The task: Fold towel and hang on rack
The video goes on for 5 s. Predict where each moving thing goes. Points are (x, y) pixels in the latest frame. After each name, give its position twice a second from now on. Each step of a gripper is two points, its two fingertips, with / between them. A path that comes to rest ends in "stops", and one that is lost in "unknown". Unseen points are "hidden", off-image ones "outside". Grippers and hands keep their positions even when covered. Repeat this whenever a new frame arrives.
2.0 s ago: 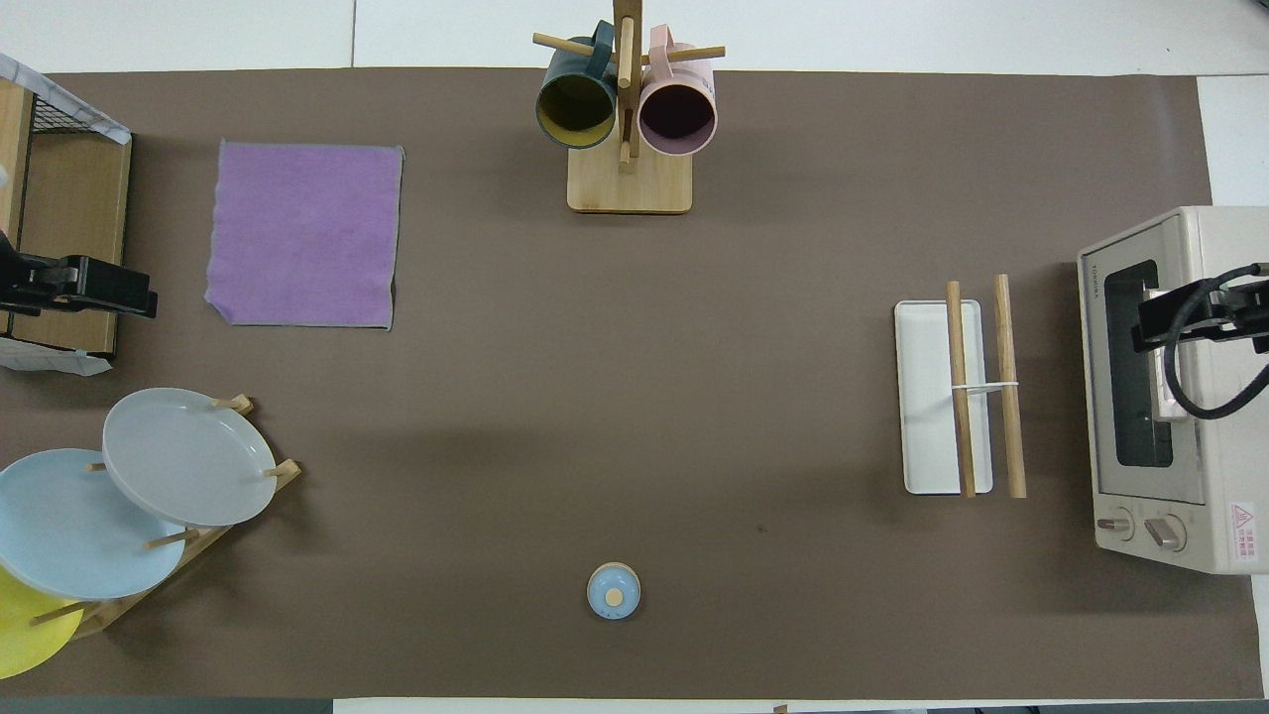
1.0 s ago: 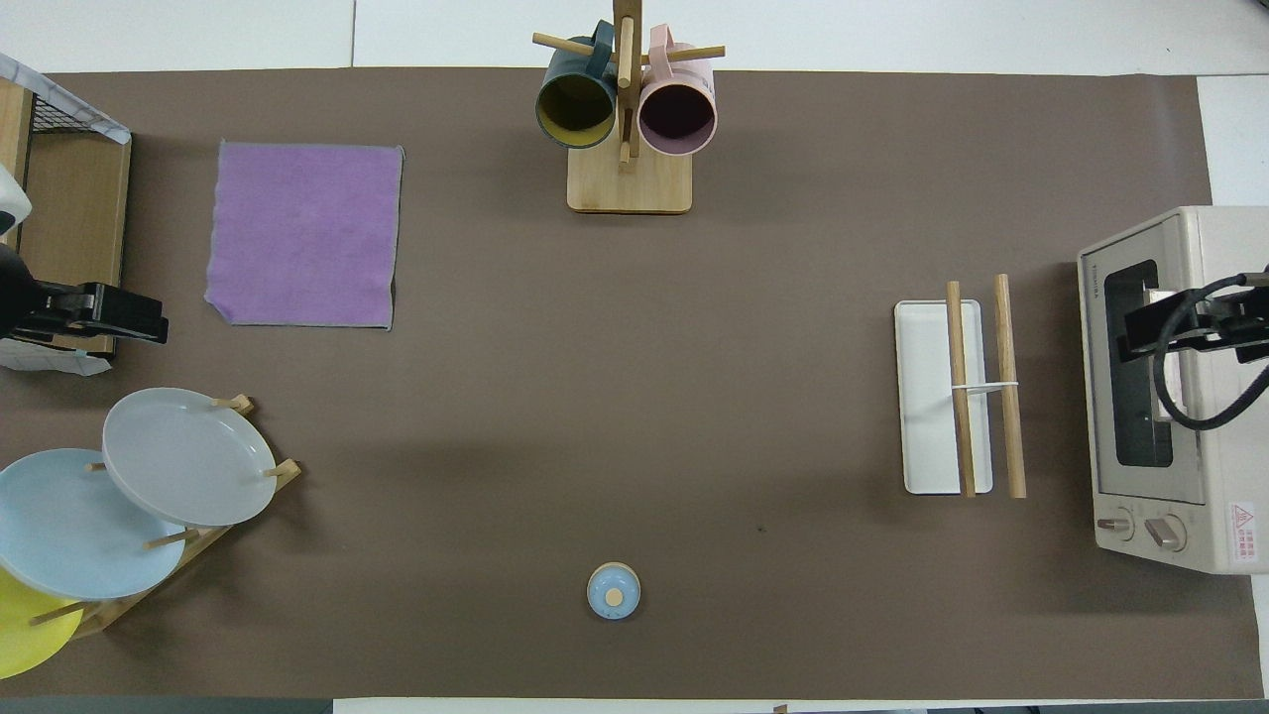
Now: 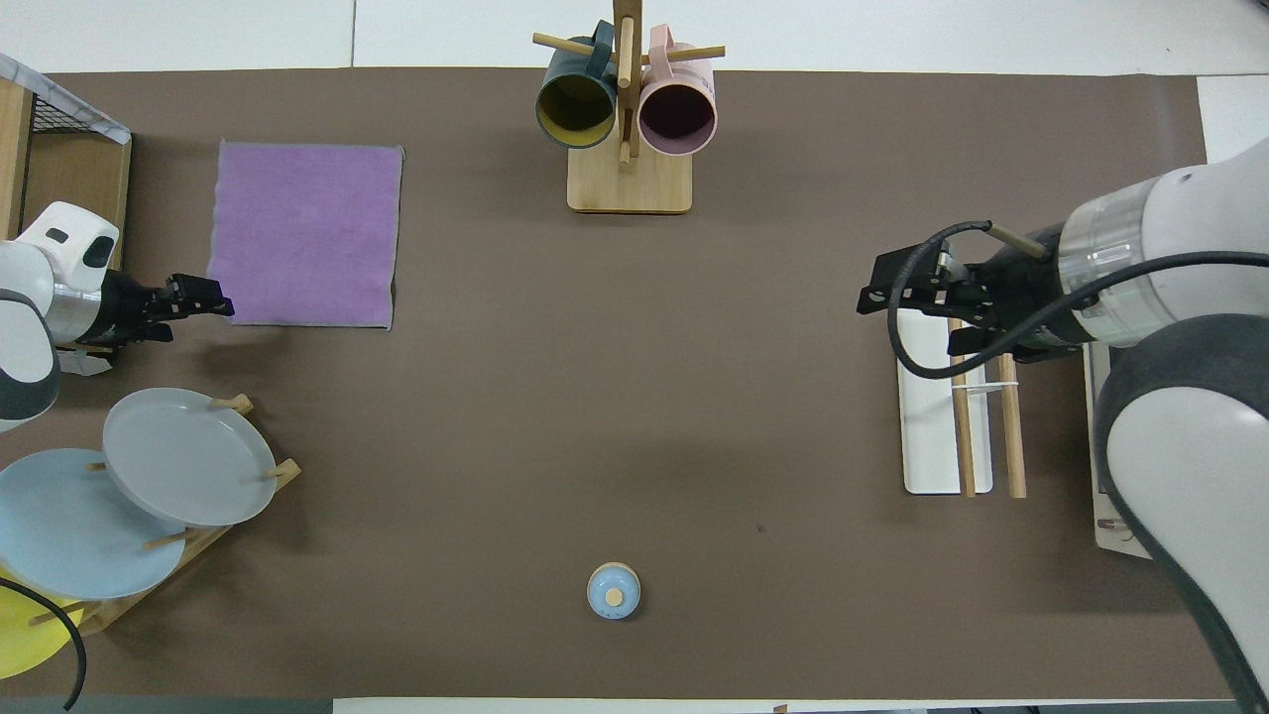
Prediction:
purple and gray towel: (305, 234) (305, 234) (305, 234) (305, 234) (307, 234) (364, 255) stops
robot's left gripper: (228, 298)/(178, 324) (225, 291)/(192, 311) (222, 296)/(199, 312) (208, 305)/(207, 305) (207, 284)/(206, 284) (390, 327)/(389, 326) (398, 328)/(393, 327) (363, 305)/(302, 310) (361, 303)/(312, 313) (346, 296)/(329, 300) (339, 299)/(338, 299)
robot's right gripper: (887, 344)/(815, 289) (754, 359)/(711, 275) (675, 375)/(646, 283) (646, 387)/(621, 296) (638, 373)/(620, 279) (641, 366)/(625, 271) (640, 365)/(625, 270) (629, 365)/(617, 269) (587, 383)/(579, 287) (565, 390)/(560, 297) (565, 390)/(560, 297)

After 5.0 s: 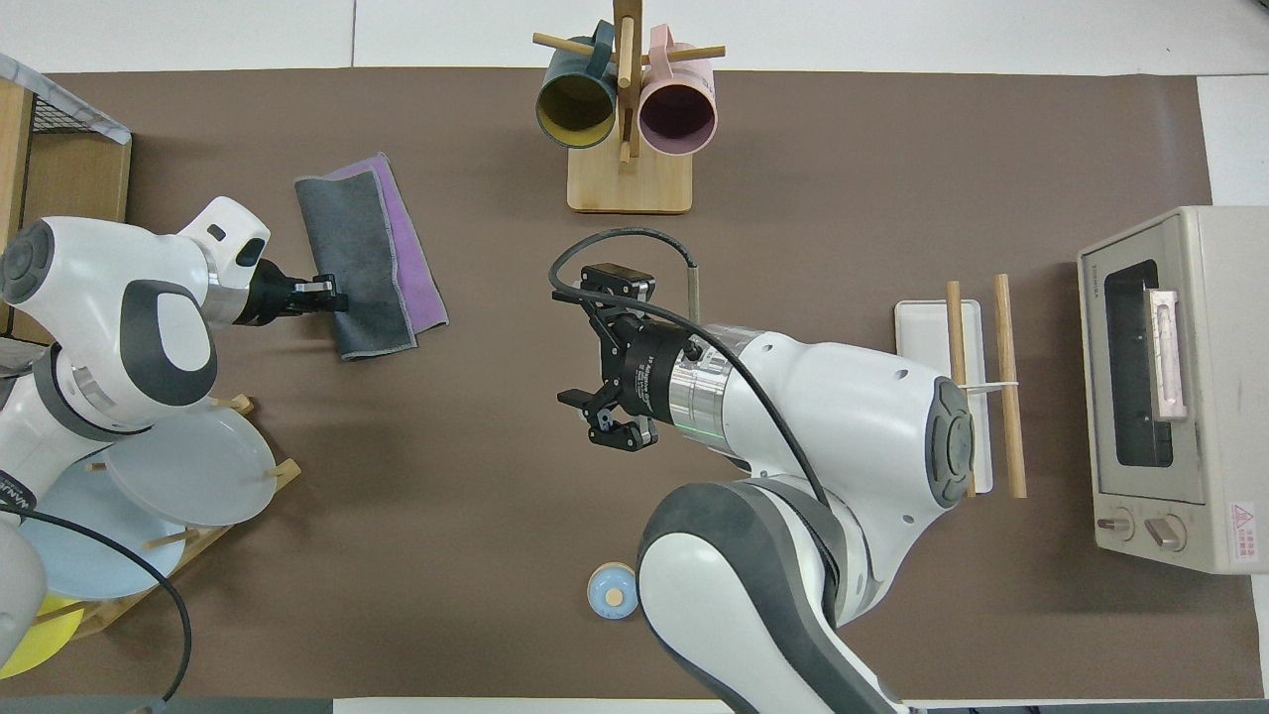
purple and gray towel: (371, 258) (347, 270) (350, 296) (379, 319) (379, 318) (382, 317) (380, 317) (379, 320) (385, 322) (428, 340) (646, 344)
robot's left gripper: (339, 298)/(338, 298) (308, 271)/(307, 272) (316, 276)/(315, 278) (342, 280)/(342, 282) (347, 278)/(348, 280) (348, 279)/(348, 281) (348, 279)/(348, 281) (347, 278)/(348, 280) (350, 282)/(350, 286) (348, 247)/(356, 324) (304, 228)/(267, 319)
robot's right gripper: (565, 390)/(560, 297) (564, 389)/(561, 295) (514, 405)/(522, 311) (442, 415)/(457, 323) (392, 398)/(409, 299) (397, 355)/(416, 261) (379, 334)/(397, 242) (386, 296)/(390, 265) (394, 291)/(394, 288) (428, 320)/(427, 317) (664, 313)/(662, 312)

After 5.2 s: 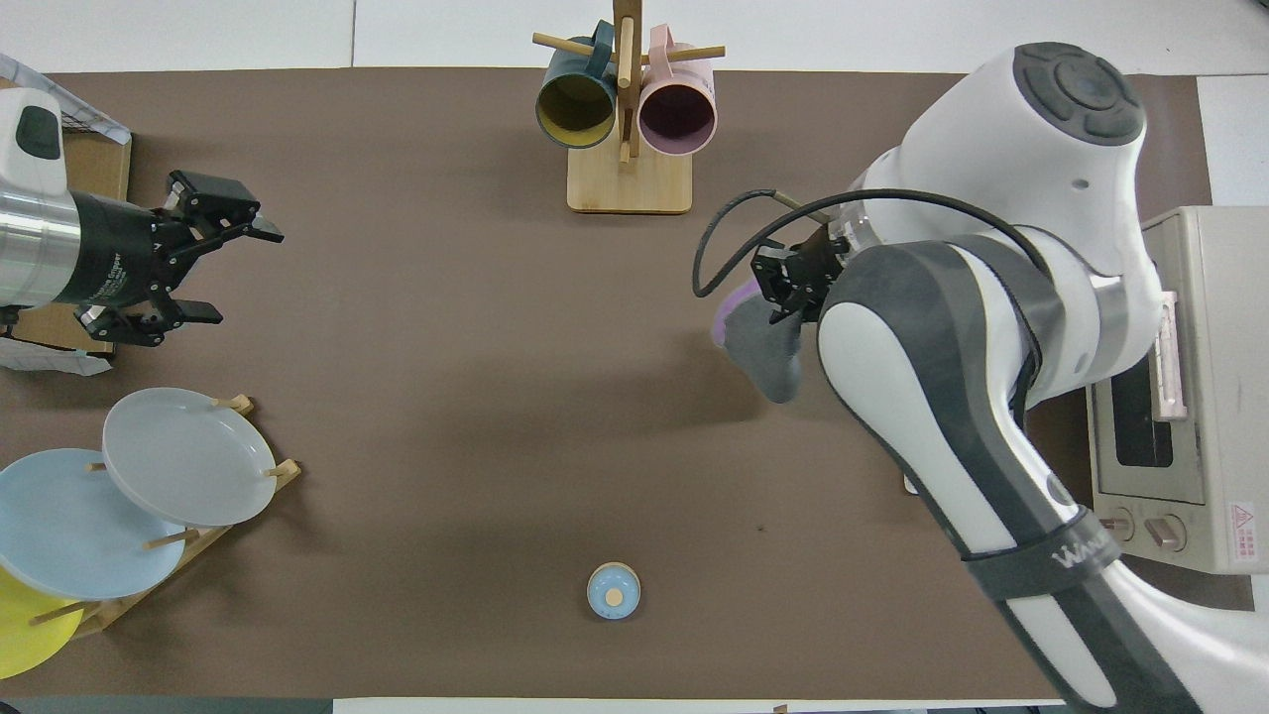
purple and gray towel: (759, 339) (906, 366) (955, 367) (975, 366) (980, 371) (979, 375) stops
robot's left gripper: (273, 232)/(219, 308) (202, 273)/(106, 307) (183, 334)/(72, 348) (200, 339)/(91, 349) (196, 340)/(86, 347) (204, 338)/(97, 345) (193, 335)/(83, 342) (188, 335)/(78, 342) stops
robot's right gripper: (769, 316)/(767, 315) (947, 340)/(945, 340) (1049, 343)/(1046, 343) (1067, 355)/(1064, 355) (1077, 372)/(1074, 372) (1077, 379)/(1064, 380) (1119, 367)/(1039, 371) (1156, 339)/(1057, 342) (1258, 325)/(1139, 326) (1260, 324)/(1140, 325) outside/(1156, 347)

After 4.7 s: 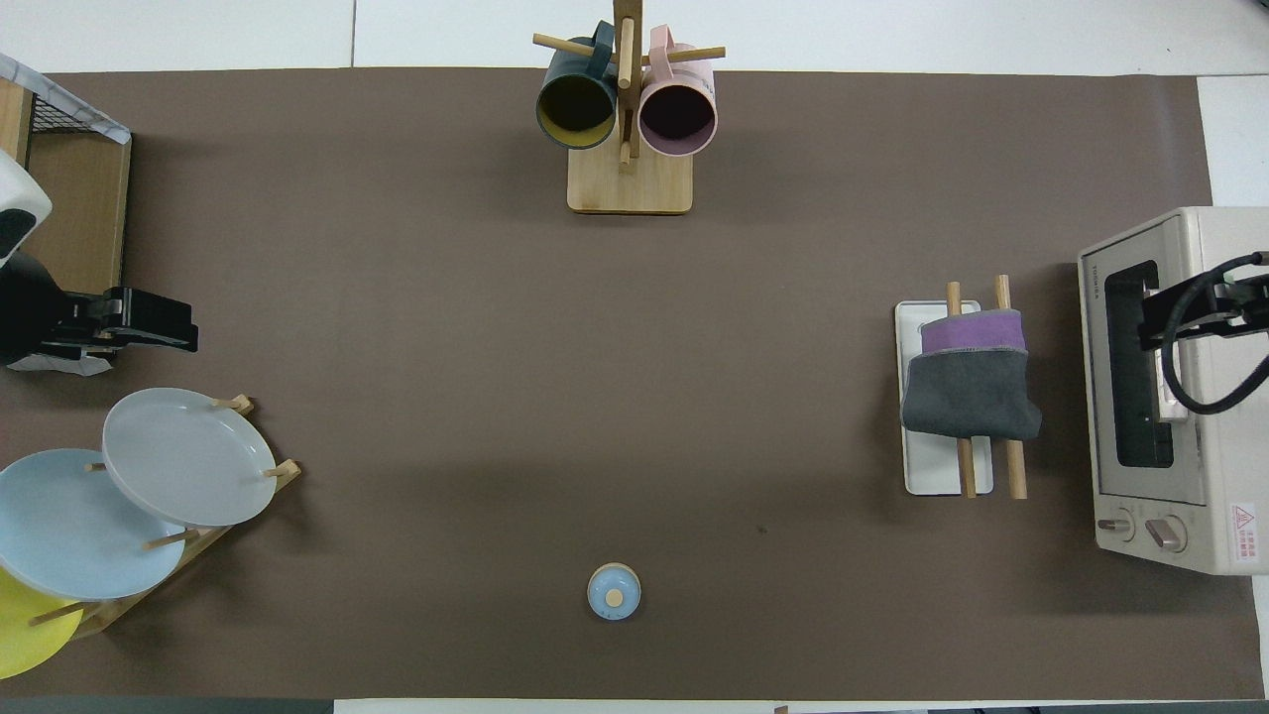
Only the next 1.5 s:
robot's left gripper: (185, 334)/(75, 343) (172, 336)/(59, 345) (141, 343)/(20, 353) (122, 350)/outside

